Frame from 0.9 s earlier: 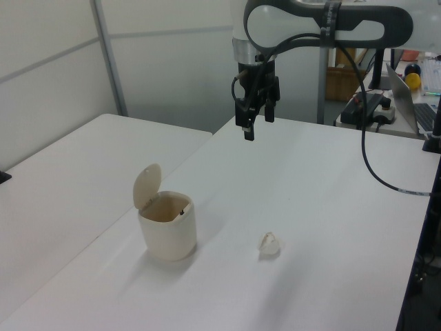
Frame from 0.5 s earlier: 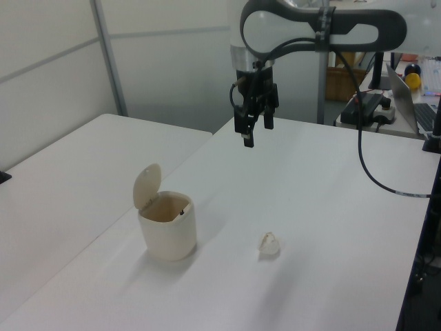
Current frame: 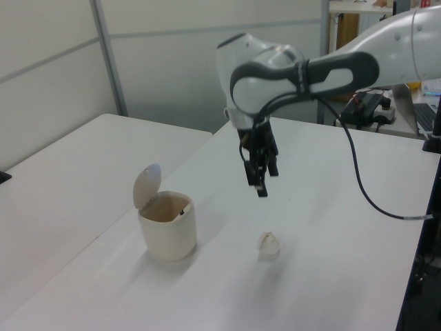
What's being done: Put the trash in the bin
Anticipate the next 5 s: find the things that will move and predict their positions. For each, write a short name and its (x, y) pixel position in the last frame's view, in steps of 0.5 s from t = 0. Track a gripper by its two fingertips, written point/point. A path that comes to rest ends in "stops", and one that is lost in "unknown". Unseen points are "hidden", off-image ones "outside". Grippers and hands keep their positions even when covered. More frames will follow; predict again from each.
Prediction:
crumpled white paper: (269, 244) (269, 244) (269, 244) (265, 243) (224, 190) (177, 193) hidden hidden hidden hidden hidden
gripper: (274, 176)/(264, 195) (269, 218)/(261, 239) (274, 229)/(269, 252) (270, 238)/(267, 251) (232, 188)/(228, 201) (187, 188)/(180, 201) (174, 193)/(161, 211) (198, 179)/(182, 201) (244, 158)/(226, 177) (269, 143)/(249, 161) (269, 143)/(249, 160)

